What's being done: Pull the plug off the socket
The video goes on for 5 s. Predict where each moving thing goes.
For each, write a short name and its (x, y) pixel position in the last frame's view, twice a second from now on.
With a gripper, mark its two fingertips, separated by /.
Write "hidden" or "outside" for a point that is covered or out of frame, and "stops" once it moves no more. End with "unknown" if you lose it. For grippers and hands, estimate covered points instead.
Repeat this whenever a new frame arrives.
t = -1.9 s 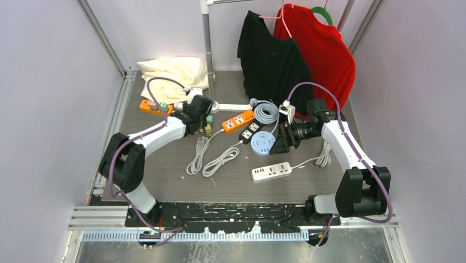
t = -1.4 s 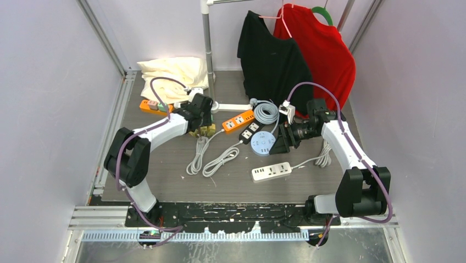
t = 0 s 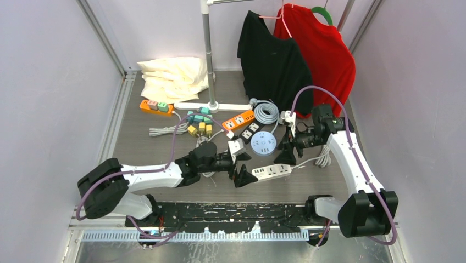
white power strip: (272, 172) (272, 172) (272, 172) (272, 172) (272, 172) (275, 171) (284, 157) (297, 140) (304, 138) stops
robot's left gripper: (251, 158)/(258, 178) (246, 156)/(252, 178) (239, 154)/(246, 177) (239, 155)/(246, 177) (239, 155)/(247, 177) (240, 155)/(247, 177) (240, 154)/(247, 176) (239, 154)/(247, 177) (240, 155)/(247, 177) (240, 155)/(247, 177) (231, 139)/(244, 159)
robot's right gripper: (274, 161)/(276, 149) (278, 178)/(276, 157) (277, 182)/(271, 161) (273, 179)/(269, 161) (274, 179)/(270, 164) (275, 178)/(271, 166) (286, 162)/(288, 150) (297, 142)/(305, 134) (301, 143)/(310, 136) (297, 143)/(312, 131) (284, 153)/(295, 138)

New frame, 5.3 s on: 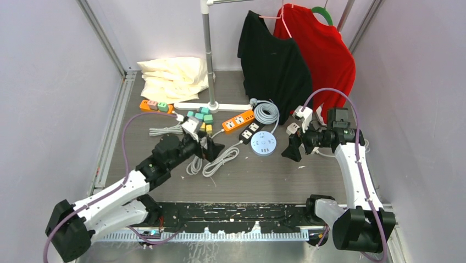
orange power strip: (157, 108) (157, 108) (157, 108) (157, 108) (157, 108) (156, 108) (154, 110) (155, 109) (163, 112) (179, 115) (201, 131)
pink plug: (153, 105) (153, 105) hidden hidden hidden hidden hidden hidden hidden hidden (201, 132)
robot's left gripper: (207, 133)/(224, 144) (186, 125)/(201, 118) (168, 120)/(181, 110) (160, 114)/(174, 101) (157, 115)/(169, 103) (159, 115)/(168, 106) (157, 116)/(164, 110) (153, 116)/(161, 110) (158, 119)/(168, 114) (171, 126)/(181, 124) (191, 138)/(201, 142)

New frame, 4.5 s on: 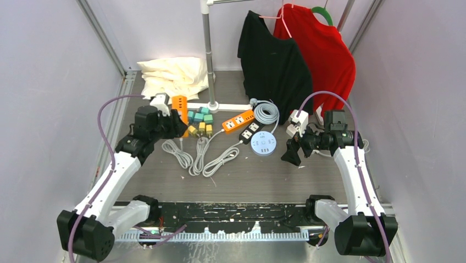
orange power strip: (180, 116) (203, 132) (238, 161) (257, 172) (260, 174) (260, 174) (260, 174) (260, 175) (261, 175) stops
pink plug: hidden (201, 132) hidden (257, 168) (262, 169) (260, 168) (260, 168) (259, 169) (259, 169) (260, 169) (264, 168)
robot's left gripper: (176, 126)/(186, 126) (195, 141)/(204, 146) (224, 161)/(229, 172) (248, 172)/(250, 182) (255, 165)/(259, 180) (248, 159)/(253, 181) (245, 162)/(250, 183) (247, 162)/(251, 178) (251, 166)/(253, 173) (253, 168)/(254, 174) (255, 169)/(256, 175)
robot's right gripper: (282, 157)/(292, 142) (281, 157)/(291, 142) (281, 157)/(290, 141) (281, 157)/(291, 142) (281, 160)/(289, 143) (279, 173)/(278, 151) (267, 174)/(263, 158) (260, 172)/(257, 160) (260, 172)/(258, 164) (261, 172)/(259, 165) (264, 174)/(262, 168)

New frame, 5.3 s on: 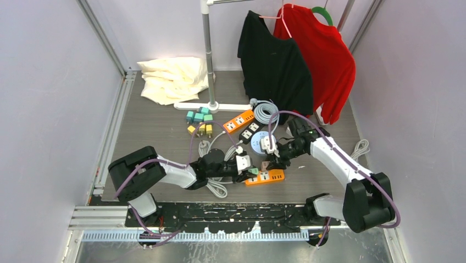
pink plug: (265, 166) (272, 159) (268, 154) (265, 148) (262, 144) hidden hidden hidden hidden hidden hidden
robot's left gripper: (256, 169)/(257, 175) (256, 169)/(257, 175) (249, 160)/(255, 178) (234, 147)/(248, 164) (243, 139)/(261, 151) (249, 140)/(267, 152) (256, 142)/(263, 147) (214, 144)/(223, 147) (175, 136)/(182, 132) (177, 134)/(184, 129) (176, 132)/(187, 124)
robot's right gripper: (266, 168)/(265, 162) (272, 162)/(271, 155) (269, 157)/(270, 152) (264, 144)/(266, 143) (261, 142)/(263, 142) (260, 141)/(262, 141) (259, 141)/(262, 141) (260, 144)/(267, 141) (263, 142)/(271, 139) stops

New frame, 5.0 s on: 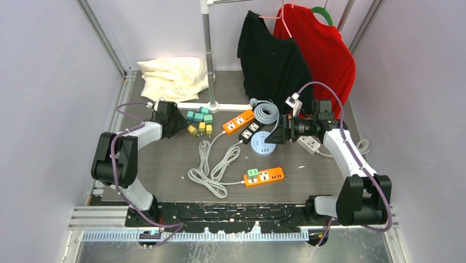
robot's left gripper: (176, 132)/(186, 125) (176, 124)/(188, 117) (217, 131)/(226, 134) (240, 156)/(244, 174) (246, 165)/(248, 185) (248, 166)/(251, 185) (248, 167)/(251, 186) (247, 168)/(250, 186) (249, 170)/(252, 186) (250, 172)/(252, 186) (252, 174)/(253, 185)
robot's right gripper: (265, 140)/(274, 137) (267, 141)/(275, 137) (268, 148)/(274, 136) (272, 171)/(270, 149) (261, 175)/(256, 158) (256, 178)/(252, 164) (254, 178)/(250, 167) (253, 179)/(250, 170) stops

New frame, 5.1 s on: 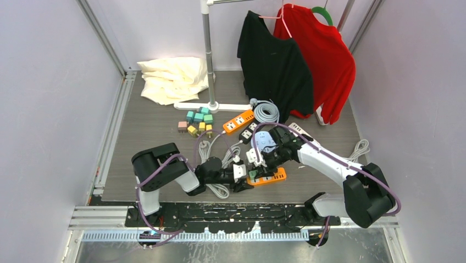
green plug: (254, 174) (259, 172) (259, 172) (264, 170) (266, 162) (264, 154) (263, 149) hidden hidden hidden hidden
robot's left gripper: (253, 174)/(254, 185) (256, 172)/(257, 183) (256, 173)/(257, 184) (255, 172)/(257, 184) (252, 162)/(257, 177) (245, 153)/(257, 165) (249, 146)/(266, 158) (256, 145)/(265, 150) (244, 153)/(252, 158) (219, 150)/(227, 153) (189, 137)/(198, 137)
robot's right gripper: (254, 178)/(252, 171) (260, 175)/(258, 169) (260, 175)/(258, 168) (266, 172)/(264, 165) (268, 164)/(267, 159) (263, 152)/(264, 148) (261, 146)/(262, 144) (260, 147)/(261, 145) (259, 150)/(263, 145) stops

